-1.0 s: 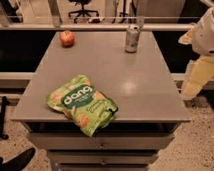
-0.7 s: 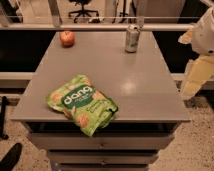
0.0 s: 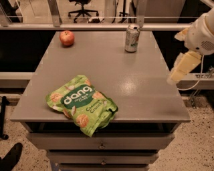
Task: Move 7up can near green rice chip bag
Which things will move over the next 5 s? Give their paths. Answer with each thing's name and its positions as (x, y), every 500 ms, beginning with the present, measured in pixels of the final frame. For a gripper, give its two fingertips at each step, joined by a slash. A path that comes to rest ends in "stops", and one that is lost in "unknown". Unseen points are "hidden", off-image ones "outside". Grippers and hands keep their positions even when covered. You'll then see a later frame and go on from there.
silver 7up can: (132, 38) (132, 38) (132, 38) (132, 38) (132, 38) (132, 37) (131, 39) (128, 47) (122, 60) (116, 68) (114, 74)
robot gripper with yellow fingers: (170, 82)/(176, 37) (153, 65)/(166, 29) (134, 48)/(149, 24) (127, 42)/(138, 27) (122, 40)/(131, 28) (124, 38)/(129, 30) (123, 41)/(127, 33) (120, 50)/(122, 39) (114, 64)/(112, 51) (110, 75)/(106, 61) (107, 81)/(103, 66)

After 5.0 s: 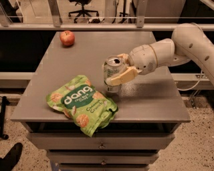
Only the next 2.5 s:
silver 7up can: (114, 74) (111, 78) (109, 81) stops
robot gripper with yellow fingers: (107, 81)/(103, 66) (105, 86)/(100, 70) (104, 90)/(98, 74) (116, 96)/(102, 67) (130, 96)/(114, 61) (145, 86)/(132, 50)

